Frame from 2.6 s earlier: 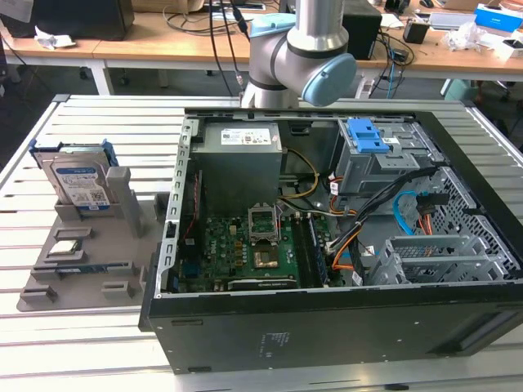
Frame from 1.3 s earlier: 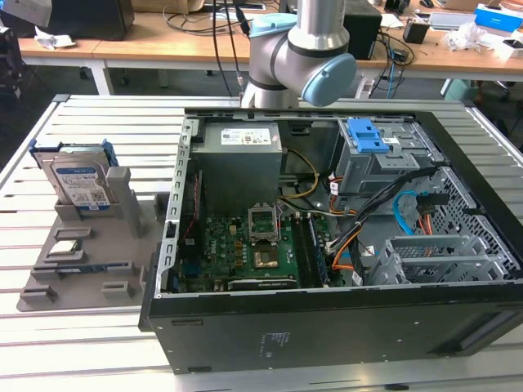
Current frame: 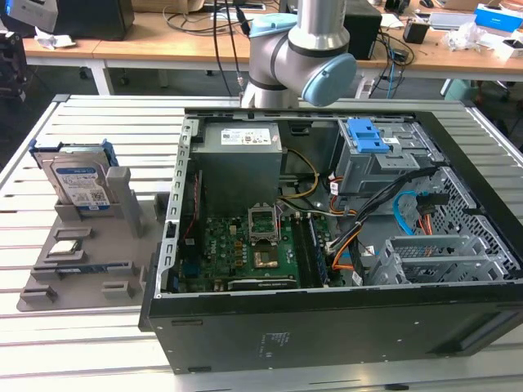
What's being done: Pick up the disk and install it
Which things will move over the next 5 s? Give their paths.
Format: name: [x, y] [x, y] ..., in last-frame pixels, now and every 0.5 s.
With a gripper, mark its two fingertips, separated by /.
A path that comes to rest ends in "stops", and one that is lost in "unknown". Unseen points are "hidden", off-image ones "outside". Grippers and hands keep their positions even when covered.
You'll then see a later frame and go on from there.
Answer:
black robot gripper: [3, 122]/[23, 102] [5, 124]/[25, 104] [7, 127]/[29, 107] [20, 140]/[38, 120] [29, 148]/[45, 129] [35, 150]/[51, 130] [39, 152]/[54, 132] [41, 153]/[57, 134] [44, 155]/[59, 136] [46, 158]/[61, 139] [48, 161]/[62, 142]

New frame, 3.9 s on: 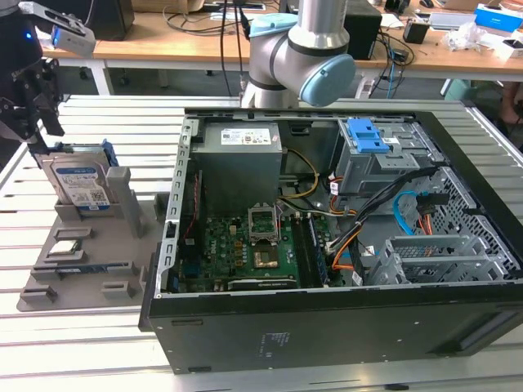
black robot gripper: [43, 154]/[59, 136] [46, 157]/[60, 139] [48, 160]/[62, 142] [50, 162]/[64, 145] [53, 163]/[66, 148] [56, 164]/[69, 150] [59, 168]/[70, 153] [63, 171]/[71, 156] [64, 174]/[72, 159] stops

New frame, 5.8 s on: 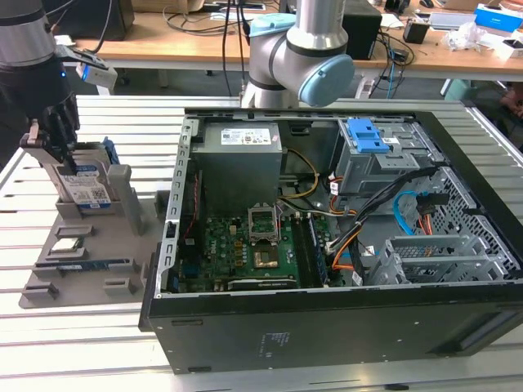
hard disk in blue caddy: [83, 177] [82, 174] [81, 172] [80, 169] [78, 163] [75, 157] [74, 153] [72, 147] [70, 142] [68, 136] [66, 130]
black robot gripper: [67, 175]/[72, 163] [66, 172]/[71, 160] [64, 169]/[69, 157] [63, 166]/[68, 154] [61, 159]/[66, 148] [58, 153]/[64, 142] [55, 148]/[61, 137] [53, 143]/[59, 131] [50, 137]/[56, 125] [47, 130]/[54, 119] [44, 123]/[51, 112]

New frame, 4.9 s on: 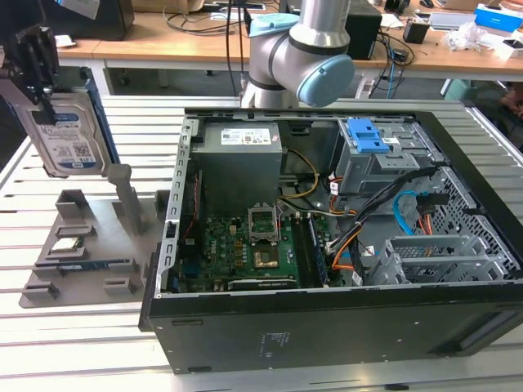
hard disk in blue caddy: [66, 131] [64, 123] [62, 114] [60, 106] [58, 98] [56, 93] [54, 88] [51, 81] [48, 73] [46, 65] [44, 57]
black robot gripper: [45, 125]/[51, 114] [41, 115]/[48, 104] [37, 106]/[44, 95] [33, 97]/[40, 86] [30, 88]/[36, 77] [27, 83]/[34, 72] [25, 77]/[32, 66] [21, 68]/[28, 57] [17, 59]/[25, 49] [13, 50]/[21, 40] [9, 41]/[17, 31]

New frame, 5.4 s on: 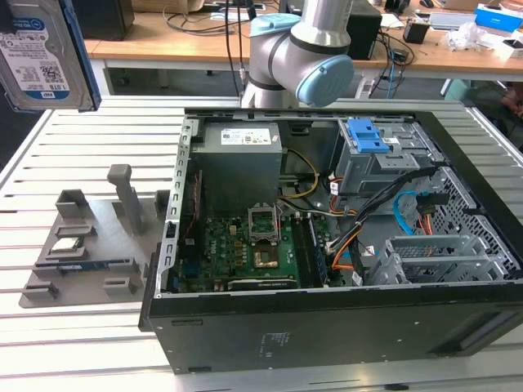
hard disk in blue caddy: [42, 51] [40, 45] [37, 37] [35, 29] [32, 21] [30, 14] [27, 6] [26, 3] [33, 3] [49, 3] [68, 3]

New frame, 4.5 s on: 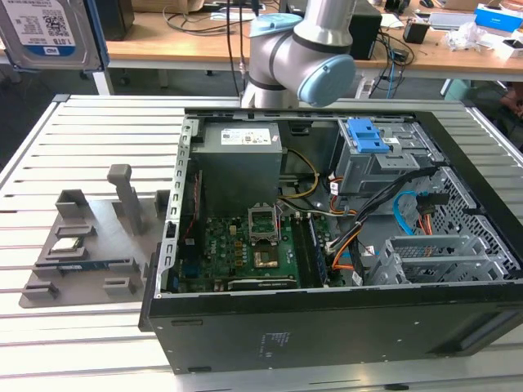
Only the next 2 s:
hard disk in blue caddy: [49, 3] [68, 3] [86, 3] [104, 3] [121, 4]

